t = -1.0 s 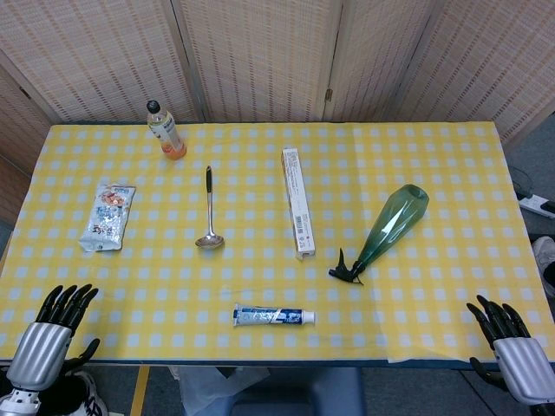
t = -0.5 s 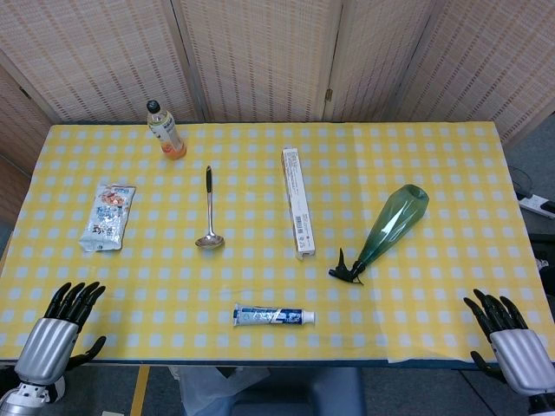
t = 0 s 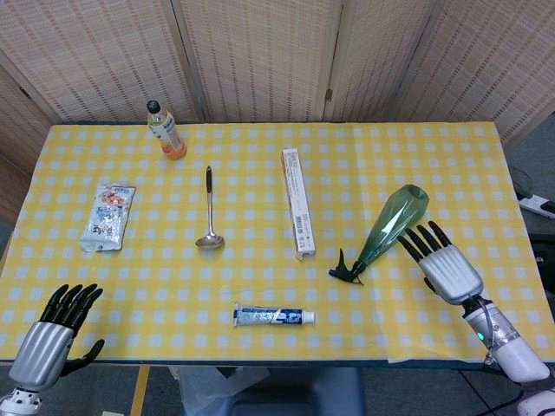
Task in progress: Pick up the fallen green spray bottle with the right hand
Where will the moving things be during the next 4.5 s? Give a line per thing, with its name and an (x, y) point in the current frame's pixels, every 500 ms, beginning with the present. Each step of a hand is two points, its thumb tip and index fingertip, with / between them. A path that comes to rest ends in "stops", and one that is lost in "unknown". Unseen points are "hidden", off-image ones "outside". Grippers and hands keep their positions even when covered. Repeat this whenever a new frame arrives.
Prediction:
green spray bottle: (388, 231) (388, 231) (388, 231) (383, 227) (363, 229) (377, 225) (379, 224) (376, 225) (372, 222) (371, 221)
left robot hand: (102, 341)/(102, 289) (90, 341)/(85, 289) (82, 340)/(75, 288) stops
right robot hand: (425, 278)/(398, 237) (378, 264)/(356, 234) (367, 262)/(356, 242) (360, 257)/(350, 238) (352, 246)/(348, 227) (378, 227)/(380, 210) (379, 225)/(381, 208) (377, 228)/(378, 209) (378, 228)/(380, 200) (387, 233)/(389, 200)

